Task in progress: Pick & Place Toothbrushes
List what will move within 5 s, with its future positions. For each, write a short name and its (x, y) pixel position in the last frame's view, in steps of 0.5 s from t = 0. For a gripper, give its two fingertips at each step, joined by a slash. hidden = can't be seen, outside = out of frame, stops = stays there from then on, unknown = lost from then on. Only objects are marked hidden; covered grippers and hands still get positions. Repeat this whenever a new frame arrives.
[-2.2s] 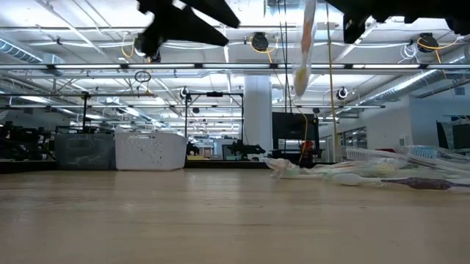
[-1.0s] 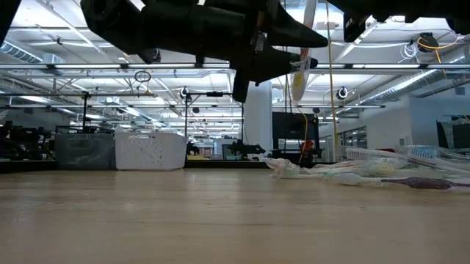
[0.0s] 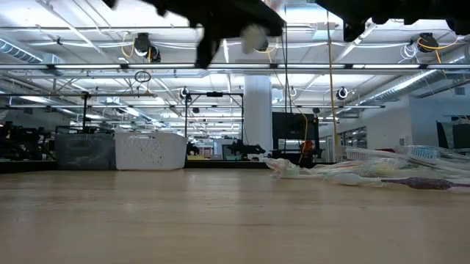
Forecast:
wrapped orange and white toothbrush: (272, 4) hidden hidden hidden (4, 26) (1, 72) (2, 110) (2, 94) stops
robot's left gripper: (283, 26)/(283, 25) outside outside outside outside outside outside outside outside (108, 52)/(111, 46) (146, 59)/(149, 53)
robot's right gripper: outside outside outside outside outside outside outside (322, 6)/(317, 16) (323, 100)/(324, 104) (362, 148)/(367, 150) (372, 167)/(377, 169)

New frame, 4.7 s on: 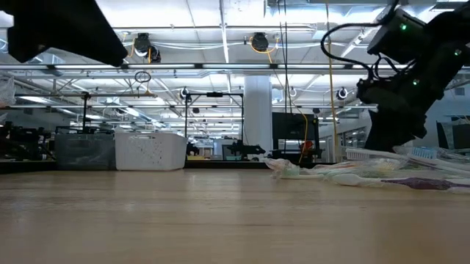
wrapped pale white toothbrush: (400, 159) (400, 159) (393, 158) (336, 136) (323, 62) (332, 22) (332, 21) (332, 21) (333, 20) (337, 20) (300, 23)
wrapped gray and white toothbrush: (415, 161) (415, 161) (424, 162) stops
robot's left gripper: (123, 64)/(127, 59) (155, 60)/(158, 55) (159, 64)/(163, 58) (183, 55)/(187, 50) (226, 2)/outside outside (289, 4)/outside (323, 25)/outside (337, 20)/(349, 2) (347, 18)/(347, 17) (328, 22)/(328, 21)
robot's right gripper: (364, 154)/(368, 157) (369, 169)/(373, 172) (371, 175)/(372, 176) (321, 121)/(321, 121) (308, 34)/(308, 34) outside outside outside outside outside outside

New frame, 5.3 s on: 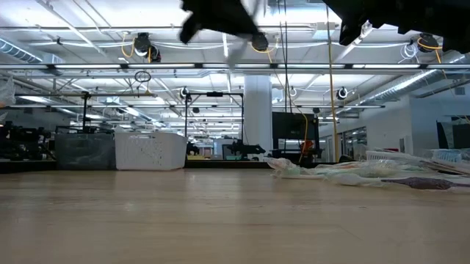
wrapped pale white toothbrush: (249, 26) (180, 52) (156, 93) (133, 115) (138, 121) (143, 126) (147, 133) (148, 147) (148, 153) stops
robot's left gripper: (257, 35)/(258, 34) (181, 72)/(181, 71) (157, 100)/(158, 100) (134, 120)/(134, 120) (137, 116)/(138, 116) (137, 120)/(140, 121) (138, 120)/(141, 121) (137, 119)/(145, 122) (158, 106)/(164, 107) (196, 89)/(202, 86) (232, 76)/(240, 70)
robot's right gripper: outside outside outside outside outside/(311, 6) outside/(311, 6) outside/(311, 6) outside/(311, 7) (313, 5)/(310, 12) (313, 9)/(309, 16) (313, 9)/(309, 16)

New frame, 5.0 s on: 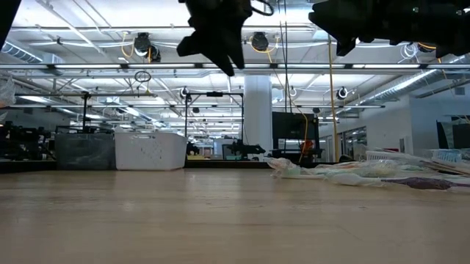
wrapped orange toothbrush with yellow bristles: (349, 169) (349, 169) (349, 169) (349, 169) (348, 169) (346, 169) (342, 160) (329, 110) (329, 39) (352, 5) (375, 1)
wrapped bright orange toothbrush: (312, 172) (312, 172) (312, 172) (312, 172) (312, 172) (312, 172) (303, 169) (292, 173) (288, 177) stops
robot's left gripper: (232, 76)/(240, 70) (235, 85)/(244, 79) (240, 80)/(249, 74) (241, 80)/(249, 74) (241, 80)/(249, 74) (241, 80)/(249, 74) (241, 79)/(250, 73) (244, 77)/(253, 72) (289, 39)/(299, 30) (327, 7)/outside outside
robot's right gripper: (313, 9)/(309, 16) (307, 65)/(306, 69) (337, 140)/(339, 144) (338, 163)/(341, 167) (326, 154)/(332, 162) (332, 165)/(336, 174) (330, 164)/(330, 164) (313, 113)/(313, 113) (315, 27)/(315, 27) outside outside

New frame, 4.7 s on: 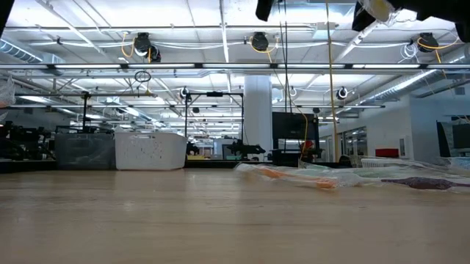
wrapped orange toothbrush with yellow bristles: (363, 1) (383, 1) (373, 3) (362, 5) (355, 6) hidden hidden hidden hidden hidden hidden

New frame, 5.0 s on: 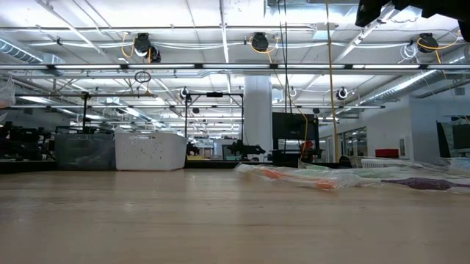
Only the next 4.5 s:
wrapped gray and white toothbrush: (419, 166) (419, 166) (419, 166) (419, 166) (419, 166) (419, 166) (421, 169) (424, 170) (414, 152) (371, 94)
robot's left gripper: outside outside outside outside (139, 48)/(142, 34) (173, 59)/(181, 50) (180, 63)/(188, 55) (180, 63)/(188, 55) (189, 57)/(197, 48) (200, 49)/(209, 41)
robot's right gripper: outside outside outside outside/(337, 4) (352, 110)/(347, 115) (372, 143)/(370, 146) (389, 161)/(388, 163) (400, 174)/(398, 175) (387, 156)/(387, 156) (325, 67)/(325, 68)

